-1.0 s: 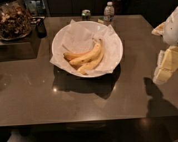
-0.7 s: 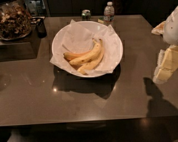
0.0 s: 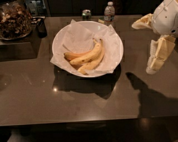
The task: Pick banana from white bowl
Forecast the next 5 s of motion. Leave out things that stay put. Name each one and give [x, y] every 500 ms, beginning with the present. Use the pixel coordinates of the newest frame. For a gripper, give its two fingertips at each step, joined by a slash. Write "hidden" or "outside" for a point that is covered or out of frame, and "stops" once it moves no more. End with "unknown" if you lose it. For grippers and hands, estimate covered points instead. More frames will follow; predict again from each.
robot gripper: [132, 26]/[150, 73] [113, 26]/[136, 68] [109, 24]/[136, 67] [97, 26]/[121, 66] [86, 31]/[110, 66] [86, 35]/[106, 65] [86, 37]/[104, 66] [85, 41]/[102, 68] [82, 44]/[99, 71] [82, 48]/[95, 70] [82, 52]/[91, 69]

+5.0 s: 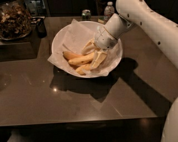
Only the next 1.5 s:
spotted yellow banana: [86, 57] [87, 56] [90, 51] [93, 49]
orange-tinted banana: [79, 56] [79, 58] [79, 60] [80, 60]
robot gripper: [82, 52]/[91, 69] [85, 52]/[91, 66] [91, 48]/[95, 60] [94, 45]/[98, 57]

